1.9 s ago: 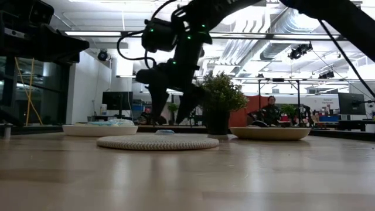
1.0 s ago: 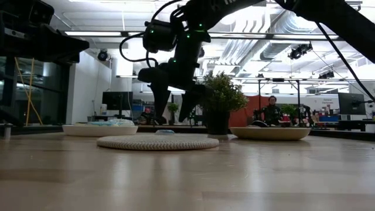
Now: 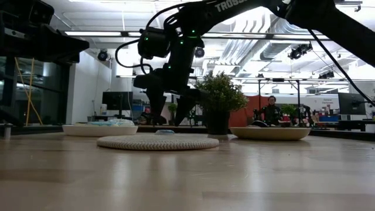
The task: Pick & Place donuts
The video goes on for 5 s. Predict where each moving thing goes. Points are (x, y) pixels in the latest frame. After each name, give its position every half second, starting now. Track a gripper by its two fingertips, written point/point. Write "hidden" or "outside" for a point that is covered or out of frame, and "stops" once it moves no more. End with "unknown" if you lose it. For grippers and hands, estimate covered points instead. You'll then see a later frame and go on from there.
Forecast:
small blue-frosted donut: (165, 134) (165, 134) (165, 134) (165, 134) (165, 134) (167, 134) (162, 122) (170, 101) (190, 78) (217, 64) (252, 74)
robot's right gripper: (156, 123)/(176, 125) (152, 125)/(172, 127) (155, 130)/(175, 131) (154, 137)/(174, 137) (155, 137)/(175, 137) (159, 137)/(172, 137) (154, 125)/(165, 126) (160, 103)/(171, 105) (186, 80)/(195, 82) (215, 63)/(222, 64) (251, 77)/(257, 80)

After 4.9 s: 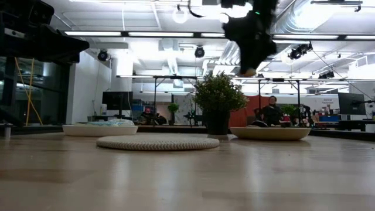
small blue-frosted donut: (247, 73) (274, 79) (278, 97) (282, 116) (286, 130) hidden hidden hidden hidden hidden hidden
robot's right gripper: (242, 74)/(248, 77) (269, 80)/(274, 85) (289, 106)/(299, 108) (283, 122)/(292, 122) (283, 135)/(292, 134) (284, 139)/(293, 137) (282, 137)/(292, 135) (279, 135)/(292, 133) (271, 109)/(282, 113) (268, 56)/(261, 73) (265, 32)/(254, 50)

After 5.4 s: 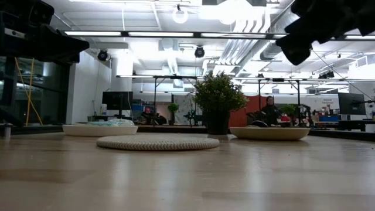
robot's right gripper: (283, 31)/(275, 42) (302, 17)/(302, 18) (311, 9)/(311, 10) (301, 10)/(301, 10) (300, 14)/(300, 14) (302, 28)/(302, 28) (301, 45)/(301, 45) (300, 46)/(300, 46) (299, 54)/(299, 54) (300, 60)/(300, 60) (300, 58)/(300, 58)

